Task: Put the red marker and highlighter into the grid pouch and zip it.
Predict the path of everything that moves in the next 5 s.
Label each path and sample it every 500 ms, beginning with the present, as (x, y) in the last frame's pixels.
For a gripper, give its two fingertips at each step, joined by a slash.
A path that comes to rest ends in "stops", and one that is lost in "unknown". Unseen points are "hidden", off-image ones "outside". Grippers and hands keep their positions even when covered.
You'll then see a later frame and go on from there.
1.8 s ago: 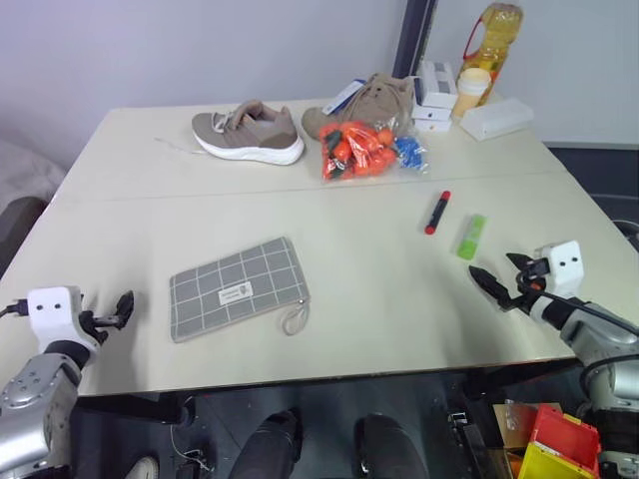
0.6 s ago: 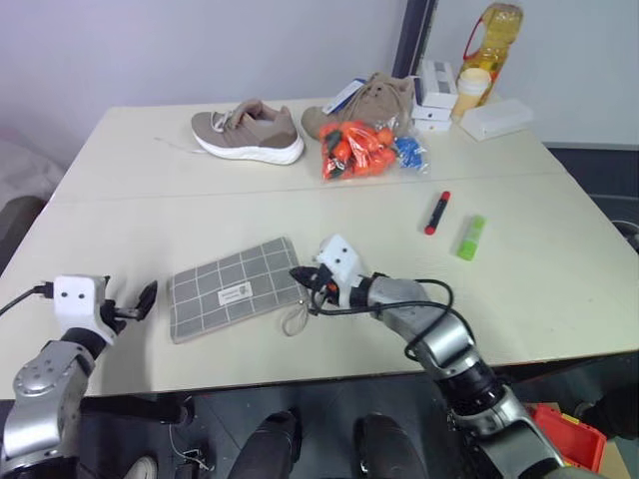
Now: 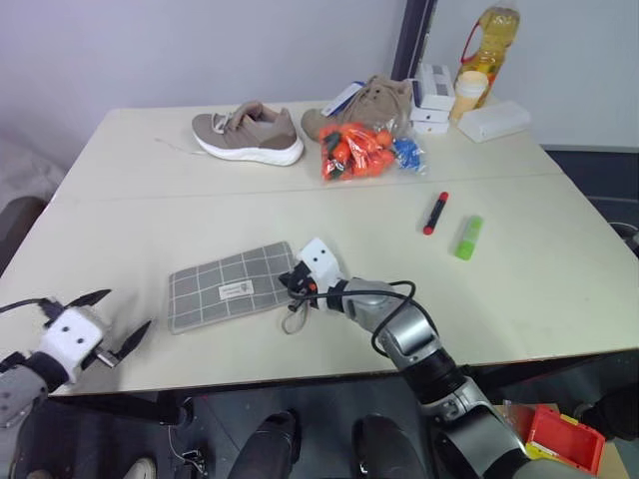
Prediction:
gray grid zipper pouch: (235, 286) (235, 285) (243, 264) (264, 240) (283, 230) (296, 229) (304, 217) (307, 212) (308, 211) (303, 217) (300, 220)
left gripper: (111, 290)/(152, 320) (208, 277)/(207, 323) (220, 276)/(217, 293) (243, 258)/(245, 267) (258, 250)/(263, 257) (272, 248)/(276, 255) (279, 239)/(283, 246) (282, 234)/(286, 241) (284, 230)/(289, 237) (280, 235)/(285, 242) (278, 239)/(283, 246)
right gripper: (281, 281)/(279, 276) (280, 280)/(277, 275) (310, 260)/(307, 252) (321, 239)/(344, 222) (327, 228)/(337, 222) (295, 250)/(299, 247) (271, 260)/(275, 256) (286, 261)/(297, 245) (310, 260)/(329, 230) (366, 236)/(395, 213) (410, 215)/(430, 209)

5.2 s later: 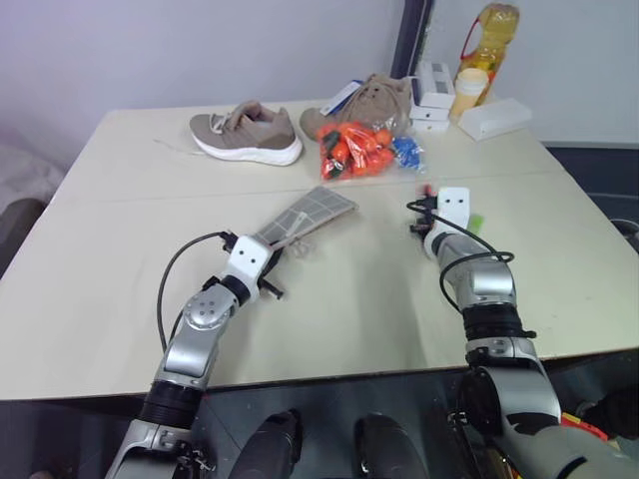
gray grid zipper pouch: (302, 220) (301, 217) (299, 214) (301, 217) (318, 241) (319, 233) (319, 224) (320, 221) (321, 219) (323, 222) (329, 225)
red and black marker: (427, 208) (381, 202) (355, 225) (362, 229) (341, 254) (332, 242) (330, 232) (331, 229) (332, 227) hidden hidden
green highlighter: (470, 237) (470, 237) (470, 237) (470, 237) (470, 237) (470, 237) hidden hidden (407, 194) (381, 226) (381, 236)
left gripper: (279, 239)/(284, 246) (277, 236)/(282, 242) (276, 234)/(281, 241) (278, 235)/(283, 242) (297, 255)/(296, 264) (296, 250)/(298, 258) (293, 243)/(298, 250) (295, 241)/(300, 248) (297, 238)/(302, 245) (299, 240)/(303, 247) (302, 243)/(307, 250)
right gripper: (419, 213)/(430, 212) (389, 217)/(396, 211) (369, 241)/(377, 231) (376, 242)/(383, 233) (343, 259)/(345, 252) (362, 246)/(375, 219) (395, 227)/(419, 198) (406, 222)/(425, 200) (416, 218)/(430, 203) (396, 247)/(408, 232) (396, 255)/(406, 239)

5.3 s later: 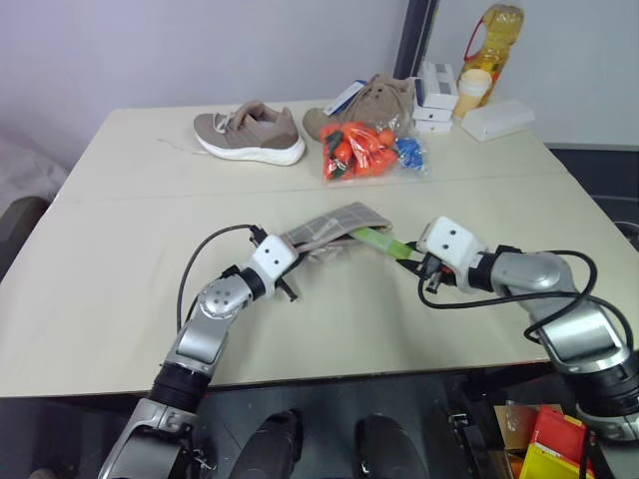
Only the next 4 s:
gray grid zipper pouch: (332, 228) (341, 232) (354, 224) (368, 224) (370, 229) (375, 221) (376, 217) (372, 218) (352, 244)
left gripper: (305, 244)/(309, 251) (317, 250)/(317, 260) (324, 241)/(326, 247) (336, 235)/(339, 240) (341, 238)/(344, 243) (342, 234)/(345, 238) (344, 231)/(347, 235) (336, 234)/(339, 238) (305, 242)/(324, 256)
right gripper: (395, 259)/(404, 243) (381, 258)/(385, 240) (373, 243)/(385, 205) (354, 238)/(375, 209) (340, 245)/(365, 222) (340, 241)/(369, 228) (353, 237)/(365, 232) (432, 200)/(434, 196) (426, 250)/(449, 232)

